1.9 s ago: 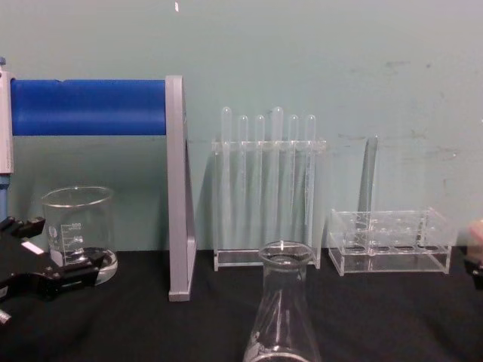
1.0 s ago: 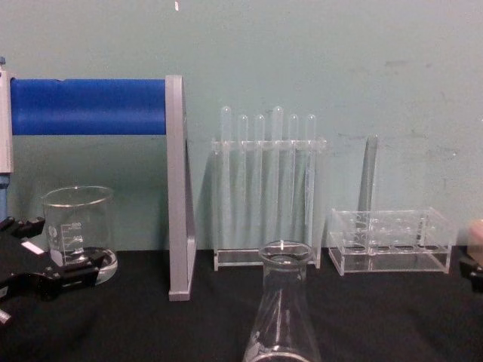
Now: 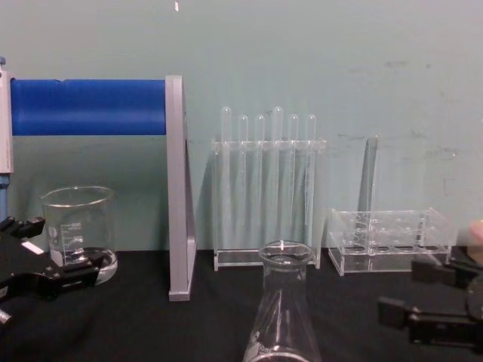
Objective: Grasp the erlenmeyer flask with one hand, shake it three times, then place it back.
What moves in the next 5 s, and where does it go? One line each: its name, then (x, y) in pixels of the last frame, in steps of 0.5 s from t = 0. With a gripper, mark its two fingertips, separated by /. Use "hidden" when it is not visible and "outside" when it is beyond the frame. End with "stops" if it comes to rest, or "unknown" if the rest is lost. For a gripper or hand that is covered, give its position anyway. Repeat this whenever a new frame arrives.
glass erlenmeyer flask: (283, 335) (283, 335) (283, 335) (283, 335) (283, 335) (283, 335) (283, 335) (283, 335) (287, 327) (291, 319) (337, 235)
robot's right gripper: (386, 305)/(419, 265) (330, 319)/(359, 277) (290, 310)/(320, 270) (265, 298)/(297, 259) (255, 299)/(288, 258) (255, 298)/(289, 257) (256, 298)/(289, 257) (258, 293)/(285, 260) (264, 285)/(280, 267) (275, 271)/(291, 254) (322, 186)/(344, 176)

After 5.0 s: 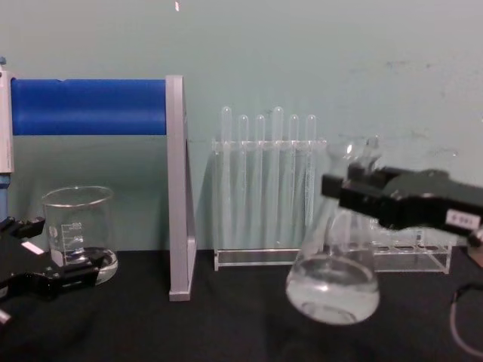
glass erlenmeyer flask: (337, 235) (381, 208) (316, 226) (301, 230) (361, 215) (421, 199) (421, 197) (330, 218) (276, 229) (371, 204) (466, 193)
robot's right gripper: (322, 186)/(344, 176) (375, 151)/(399, 144) (348, 154)/(372, 145) (232, 182)/(255, 167) (240, 171)/(263, 158) (392, 136)/(417, 129) (453, 133)/(481, 126) (333, 151)/(357, 142) (242, 169)/(265, 156) (324, 144)/(347, 136) (463, 136)/outside

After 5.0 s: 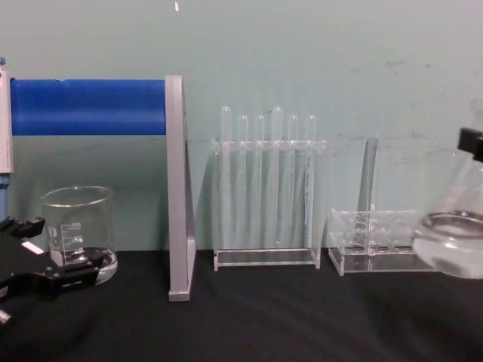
glass erlenmeyer flask: (466, 193) (422, 201) (277, 231) (288, 221) (423, 193) (372, 206) (322, 220) (292, 233) (295, 247) (297, 261) (299, 297)
robot's right gripper: (463, 136)/outside (428, 142)/(454, 136) (273, 166)/(295, 156) (277, 160)/(299, 150) (418, 136)/(443, 130) (453, 133)/(480, 127) (315, 158)/(338, 149) (277, 167)/(300, 156) (277, 167)/(299, 156) (284, 194)/(304, 182) (284, 238)/(303, 223)

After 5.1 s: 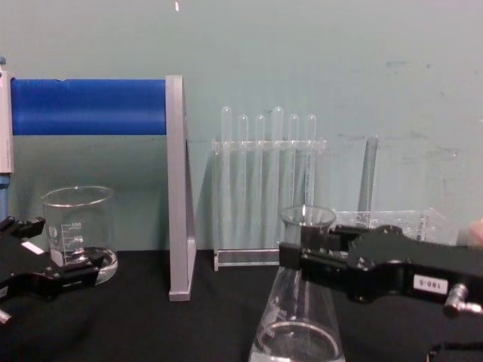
glass erlenmeyer flask: (299, 305) (302, 323) (302, 327) (301, 332) stops
robot's right gripper: (284, 247)/(302, 232) (285, 268)/(302, 252) (285, 271)/(303, 256) (283, 280)/(300, 263) (281, 284)/(298, 267) (281, 284)/(298, 267) (282, 284)/(299, 268) (279, 290)/(301, 268) (272, 297)/(309, 261) (272, 296)/(309, 259) (292, 315)/(326, 271)

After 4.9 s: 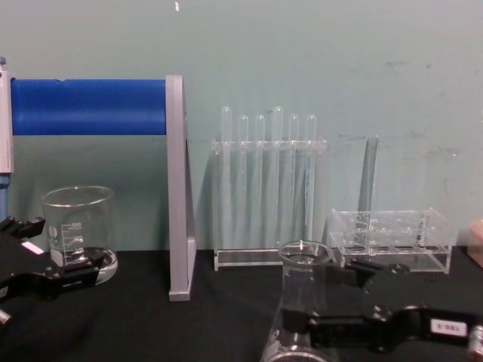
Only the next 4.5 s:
robot's right gripper: (283, 310)/(318, 268) (344, 307)/(378, 267) (388, 225)/(432, 210) (373, 252)/(421, 233) (375, 258)/(423, 240) stops

